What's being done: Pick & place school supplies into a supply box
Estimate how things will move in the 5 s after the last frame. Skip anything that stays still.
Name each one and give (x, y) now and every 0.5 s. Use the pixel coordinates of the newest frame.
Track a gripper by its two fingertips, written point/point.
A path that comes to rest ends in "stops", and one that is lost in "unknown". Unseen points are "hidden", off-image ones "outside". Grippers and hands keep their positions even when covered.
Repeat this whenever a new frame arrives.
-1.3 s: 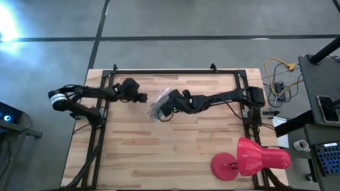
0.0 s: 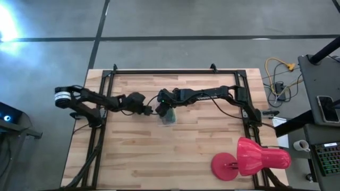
robot's left gripper: (151, 111)/(153, 112) (153, 109)/(155, 109) (157, 108)/(159, 109) (152, 109)/(154, 110) (139, 99)/(138, 101) (127, 104)/(124, 107) (132, 108)/(131, 111) (138, 112)/(137, 114) (136, 112)/(135, 114) (134, 111)/(133, 113) (137, 113)/(136, 115)
robot's right gripper: (163, 106)/(166, 103) (163, 106)/(165, 103) (164, 107)/(167, 104) (163, 100)/(166, 96) (176, 97)/(177, 93) (201, 108)/(201, 104) (212, 110)/(211, 106) (210, 115)/(209, 112) (211, 116)/(210, 113) (216, 115)/(215, 112) (216, 115)/(215, 112)

